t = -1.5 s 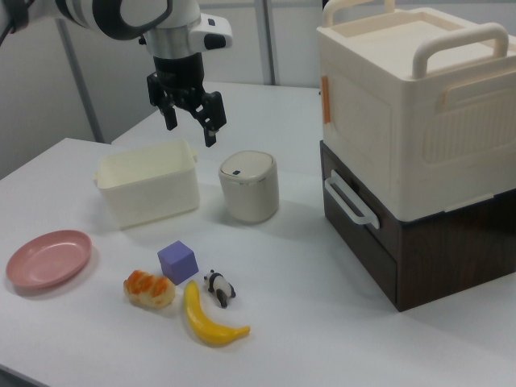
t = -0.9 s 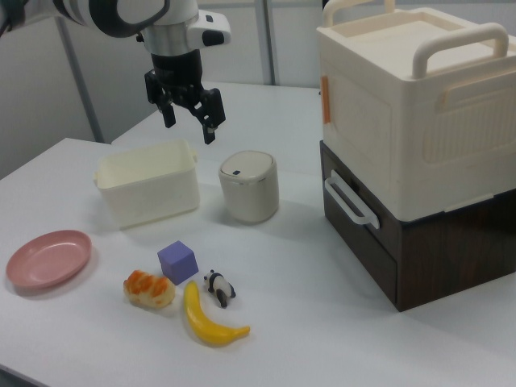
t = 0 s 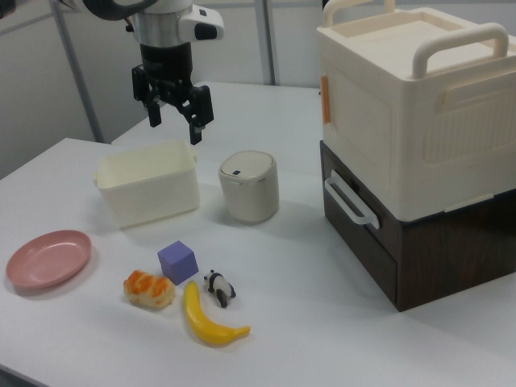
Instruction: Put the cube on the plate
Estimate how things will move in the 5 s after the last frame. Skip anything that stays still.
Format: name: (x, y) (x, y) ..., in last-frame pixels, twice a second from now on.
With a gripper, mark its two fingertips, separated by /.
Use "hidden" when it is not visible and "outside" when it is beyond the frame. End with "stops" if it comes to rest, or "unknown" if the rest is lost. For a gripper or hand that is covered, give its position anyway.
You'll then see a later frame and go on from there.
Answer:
black robot gripper: (156, 125)/(196, 143) (157, 129)/(197, 143) (158, 133)/(199, 144) (160, 134)/(200, 145) (161, 135)/(201, 146) (160, 137)/(200, 147) (158, 139)/(198, 149) (153, 153)/(193, 161) (144, 196)/(182, 201) (152, 222)/(185, 223) (161, 248)/(188, 246)

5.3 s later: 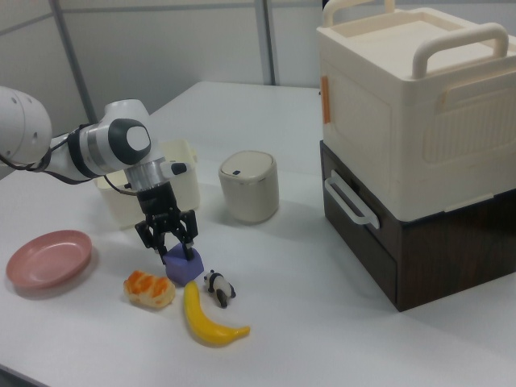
purple cube: (183, 264) (164, 254) (144, 243) (107, 242) (68, 242) (38, 248) (24, 262) (27, 260) (31, 258) stops
black robot gripper: (165, 262)/(189, 258) (148, 250)/(165, 247) (130, 239)/(140, 235) (92, 238)/(101, 235) (53, 239)/(61, 236) (24, 236)/(37, 232) (16, 226)/(45, 218) (66, 193)/(96, 191) (118, 158)/(148, 163) (164, 135)/(196, 146) (192, 132)/(228, 147)

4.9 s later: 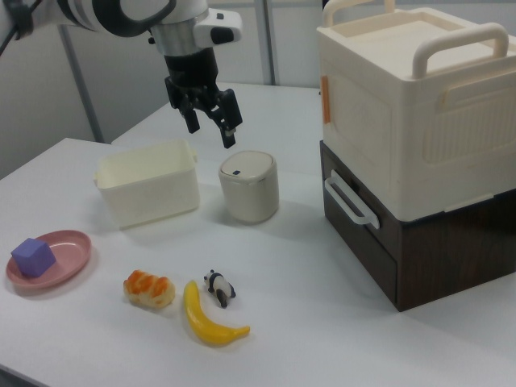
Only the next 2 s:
black robot gripper: (194, 131)/(230, 147) (181, 133)/(218, 148) (168, 135)/(206, 150) (168, 134)/(206, 148) (173, 131)/(211, 145)

